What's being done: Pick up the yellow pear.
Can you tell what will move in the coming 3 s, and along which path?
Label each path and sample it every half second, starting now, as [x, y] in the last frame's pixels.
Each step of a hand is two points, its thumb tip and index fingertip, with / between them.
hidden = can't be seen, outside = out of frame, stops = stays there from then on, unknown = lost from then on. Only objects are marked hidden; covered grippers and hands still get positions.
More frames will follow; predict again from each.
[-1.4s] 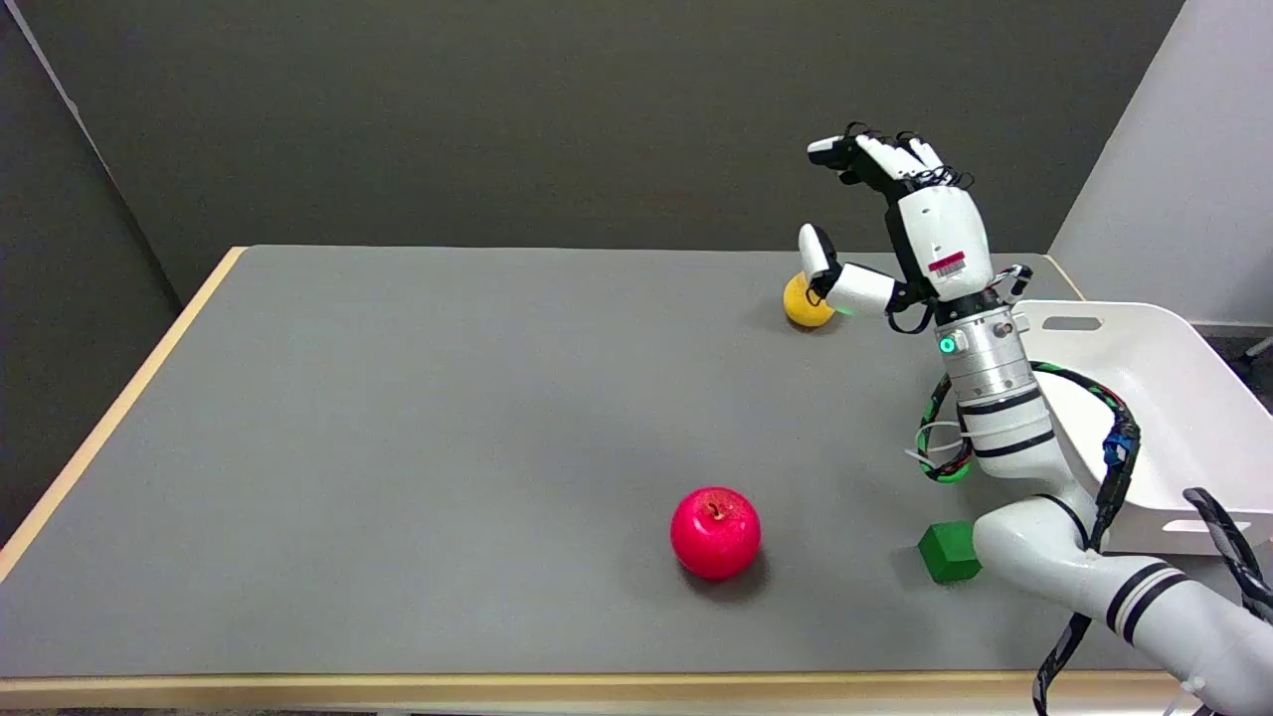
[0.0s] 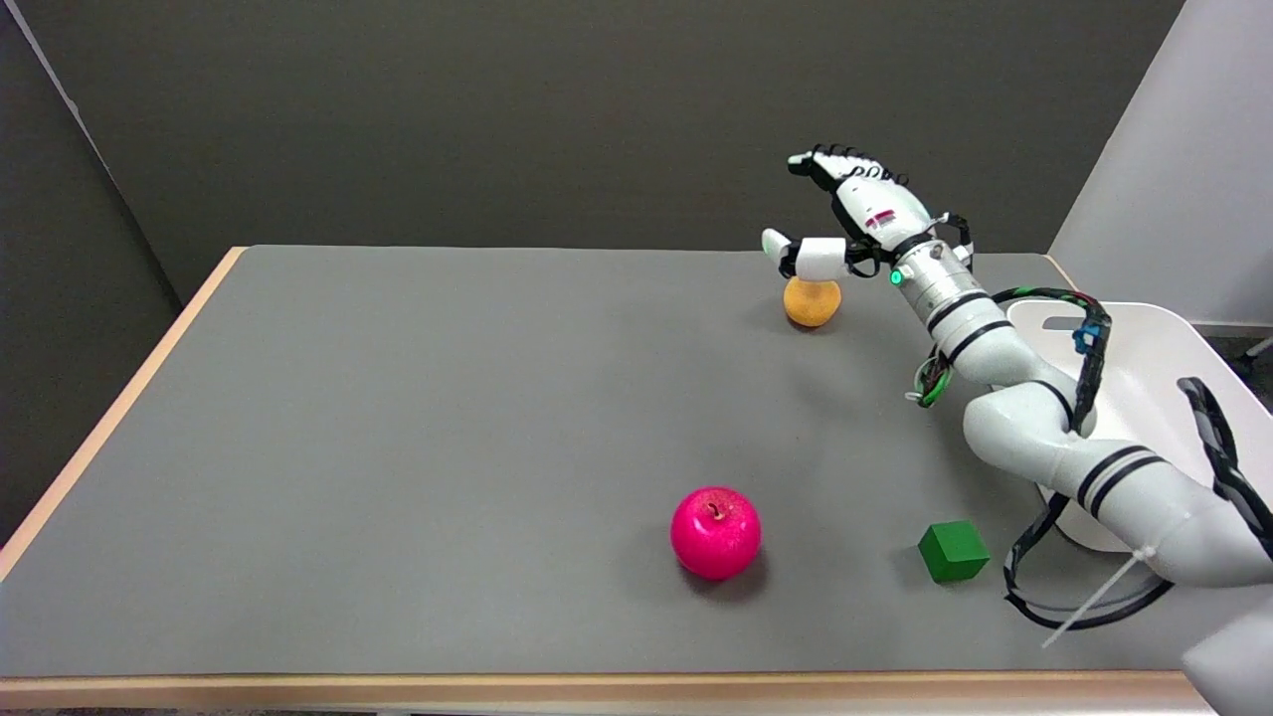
yellow pear: [812, 296] [812, 296] [812, 296] [812, 296] [811, 296] [804, 294] [785, 294]
robot hand: [766, 233]/[790, 163] [774, 254]/[803, 191] [782, 276]/[817, 219] [781, 295]/[815, 246] [776, 305]/[810, 261] [768, 309]/[805, 263] [758, 322]/[802, 268]

